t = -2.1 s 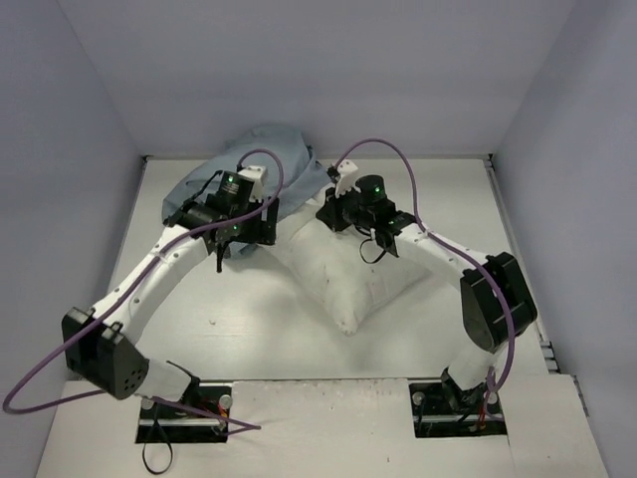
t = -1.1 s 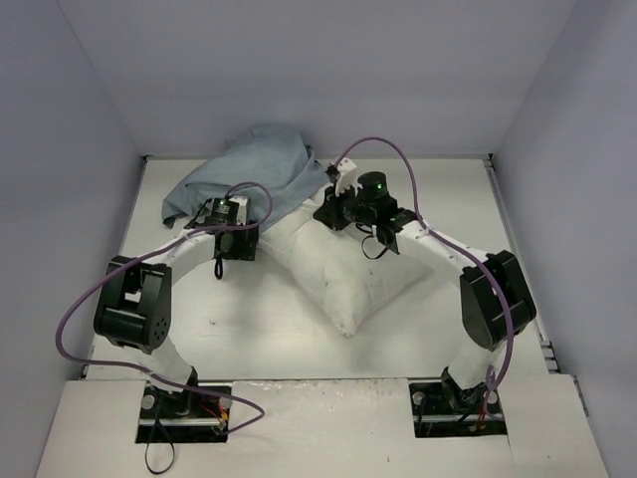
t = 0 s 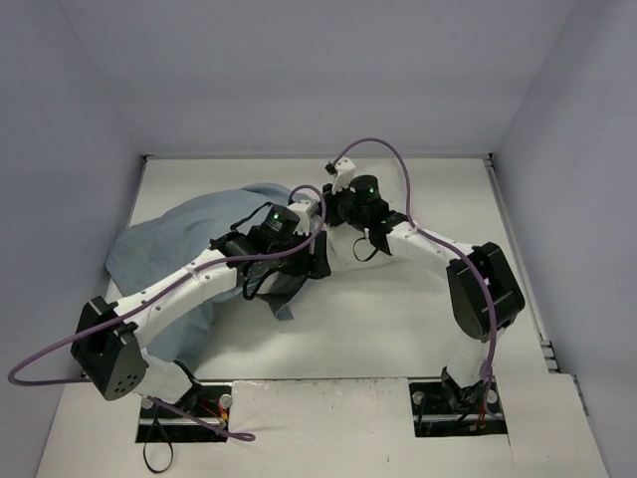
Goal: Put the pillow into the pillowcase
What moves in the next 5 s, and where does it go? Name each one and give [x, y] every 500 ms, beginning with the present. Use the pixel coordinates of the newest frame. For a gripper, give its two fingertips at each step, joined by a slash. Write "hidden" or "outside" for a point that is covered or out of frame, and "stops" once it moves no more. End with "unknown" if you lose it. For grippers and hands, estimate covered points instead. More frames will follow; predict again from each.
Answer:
white pillow: [346, 225] [356, 231] [370, 238] [369, 240] [366, 241] [364, 241] stops
blue-grey pillowcase: [205, 257] [220, 245] [236, 223] [239, 217] [238, 222] [237, 225] [237, 225] stops
robot's left gripper: [307, 267]/[328, 270] [269, 243]/[297, 244] [266, 240]/[292, 243] [263, 252]/[263, 252] [307, 262]/[307, 262] [265, 207]/[294, 206] [272, 218]/[273, 218] [315, 224]/[315, 224] [299, 221]/[313, 222] [269, 187]/[297, 189] [320, 188]/[320, 188]
robot's right gripper: [316, 209]/[316, 209] [328, 213]/[328, 213] [343, 218]/[343, 218] [339, 219]/[339, 219] [335, 222]/[335, 222] [332, 224]/[332, 224] stops

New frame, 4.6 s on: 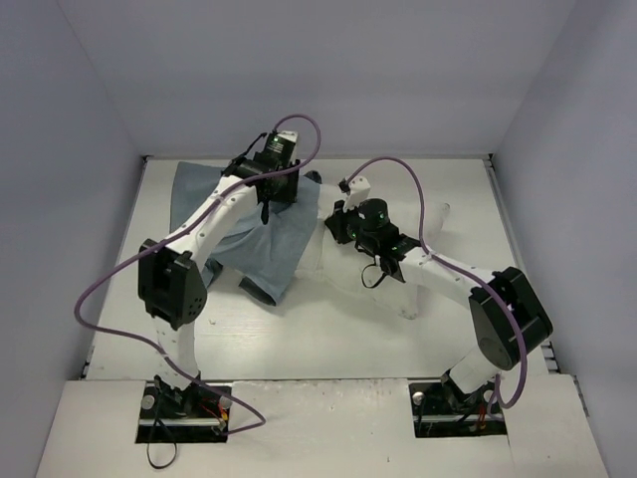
blue-grey pillowcase: [241, 226] [243, 224] [244, 222] [244, 222] [248, 219] [261, 212] [255, 209] stops
robot's left gripper: [282, 196]/[291, 197] [332, 187]/[332, 187] [277, 185]/[305, 189] [277, 194]/[300, 199] [303, 194]/[303, 194] [328, 204]/[329, 204] [239, 203]/[270, 203] [241, 260]/[267, 255] [255, 286]/[282, 283] [259, 286]/[285, 281] [277, 272]/[277, 272]
robot's right gripper: [327, 222]/[327, 222] [329, 220]/[329, 220] [328, 220]/[328, 220] [327, 219]/[327, 219] [327, 220]/[327, 220] [331, 218]/[331, 218] [323, 210]/[346, 199] [317, 226]/[345, 205] [328, 243]/[357, 226] [327, 245]/[356, 228] [321, 252]/[346, 234]

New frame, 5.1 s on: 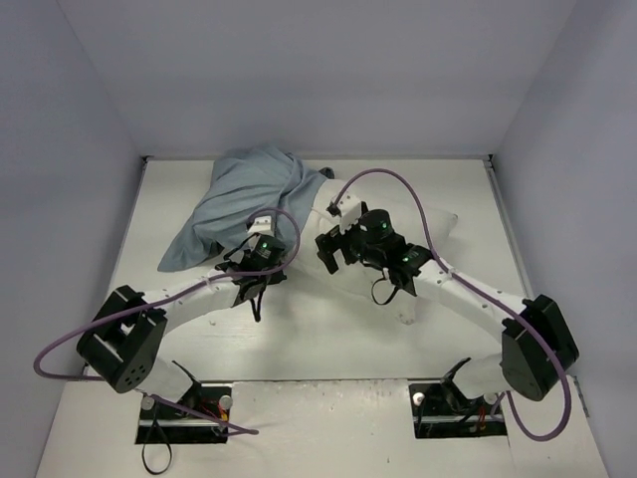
white pillow: [362, 243] [362, 242] [332, 209] [303, 213] [363, 235] [372, 240] [362, 233] [362, 231] [363, 230] [352, 230] [339, 229]
blue-grey pillowcase: [252, 207] [251, 208] [213, 222] [224, 288] [242, 244] [248, 207] [247, 196] [247, 197] [248, 188] stops
robot's left gripper: [278, 268]/[278, 268] [280, 268]/[280, 268] [316, 236]/[316, 236] [323, 261]/[323, 261] [343, 274]/[343, 274] [320, 266]/[320, 266] [232, 243]/[261, 238] [193, 263]/[222, 251] [190, 269]/[219, 258] [152, 202]/[187, 191] [183, 177]/[217, 173]
robot's right gripper: [318, 254]/[344, 232] [310, 271]/[331, 246] [292, 193]/[292, 193] [282, 227]/[282, 227] [349, 254]/[349, 254] [318, 234]/[318, 234] [295, 240]/[323, 222] [259, 246]/[276, 213] [277, 221]/[278, 221] [257, 190]/[257, 190] [292, 134]/[299, 135]

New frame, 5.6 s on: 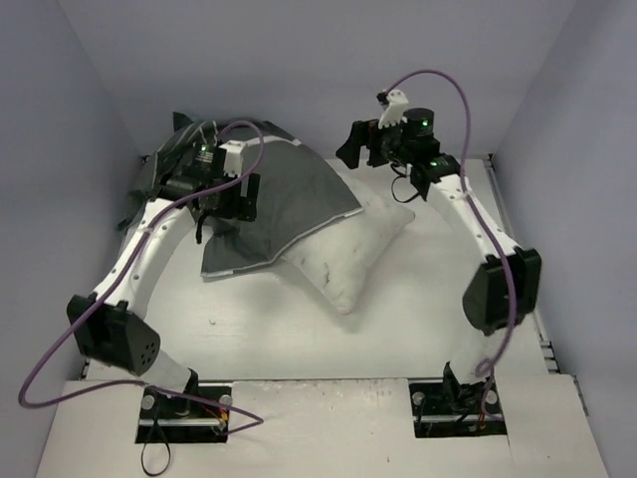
white pillow: [323, 229] [323, 229] [324, 228] [326, 222] [323, 221] [324, 221] [327, 220] [335, 210] [342, 212] [341, 228] [336, 229]
blue-grey pillowcase: [244, 191] [244, 191] [244, 191] [243, 190] [240, 190] [240, 190] [250, 198] [265, 183] [268, 177] [255, 188] [250, 185]
robot's left gripper: [226, 210]/[255, 215] [271, 237]/[295, 251] [265, 223]/[290, 235] [283, 218]/[283, 218] [279, 213]/[279, 213] [284, 199]/[284, 199] [359, 193]/[359, 193] [381, 168]/[381, 168] [379, 200]/[379, 200] [299, 162]/[299, 162] [232, 167]/[256, 165]
robot's right gripper: [336, 153]/[363, 146] [348, 233]/[375, 224] [347, 232]/[374, 222] [343, 234]/[369, 224] [334, 241]/[357, 231] [344, 237]/[344, 237] [334, 222]/[334, 222] [321, 222]/[321, 222] [326, 227]/[326, 227] [340, 248]/[349, 246] [341, 238]/[358, 232]

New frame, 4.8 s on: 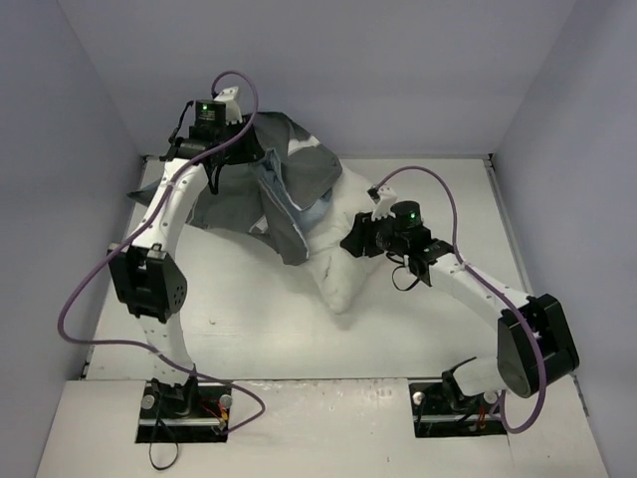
white pillow: [335, 227] [336, 231] [336, 232] [336, 233] [331, 226] [326, 215] [331, 219] [336, 237] [336, 245] [336, 245] [343, 248]
blue-grey pillowcase: [251, 186] [248, 182] [248, 182] [248, 182] [237, 183] [220, 180] [212, 180] [230, 211] [239, 219] [239, 217] [238, 229]
robot's left gripper: [252, 154]/[261, 152] [293, 188]/[320, 198] [287, 220]/[312, 230] [271, 193]/[297, 202] [268, 193]/[268, 193] [305, 168]/[305, 168] [338, 155]/[338, 155] [307, 220]/[313, 220] [253, 247]/[281, 248] [281, 278]/[289, 278] [347, 295]/[347, 295]
robot's right gripper: [343, 243]/[352, 241] [339, 233]/[365, 223] [341, 230]/[368, 219] [340, 225]/[367, 212] [307, 214]/[331, 195] [291, 178]/[291, 178] [292, 180]/[292, 180] [317, 224]/[317, 224] [320, 215]/[320, 215] [319, 217]/[319, 217] [319, 212]/[319, 211]

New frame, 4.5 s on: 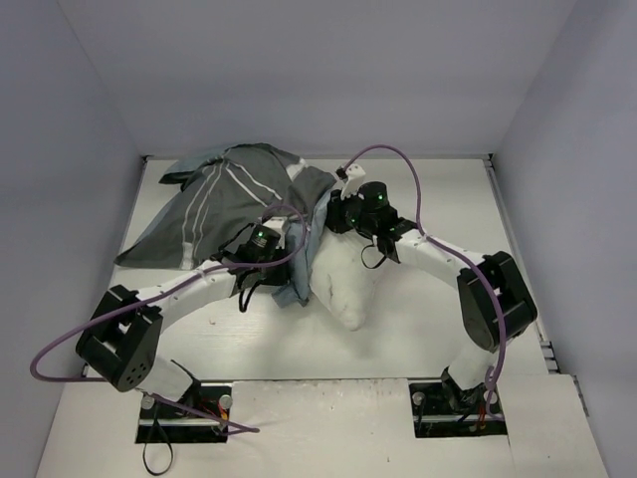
white pillow: [336, 245] [343, 248] stops
blue-grey pillowcase: [239, 217] [238, 229] [237, 240] [237, 242] [246, 232] [254, 217] [255, 210] [255, 210] [268, 200] [277, 196] [278, 198]
robot's left gripper: [290, 277]/[290, 277] [338, 293]/[346, 295] [276, 199]/[305, 199] [299, 189]/[325, 195] [322, 196]/[322, 196] [369, 204]/[369, 204] [302, 164]/[328, 172] [318, 188]/[341, 197] [358, 193]/[358, 193] [356, 204]/[367, 207] [275, 182]/[303, 190]
robot's right gripper: [319, 217]/[319, 217] [318, 212]/[318, 212] [325, 212]/[349, 202] [348, 214]/[376, 207] [353, 222]/[353, 222] [346, 224]/[346, 224] [347, 218]/[367, 210] [353, 238]/[382, 230] [357, 229]/[357, 229] [354, 227]/[356, 227] [361, 201]/[389, 194]

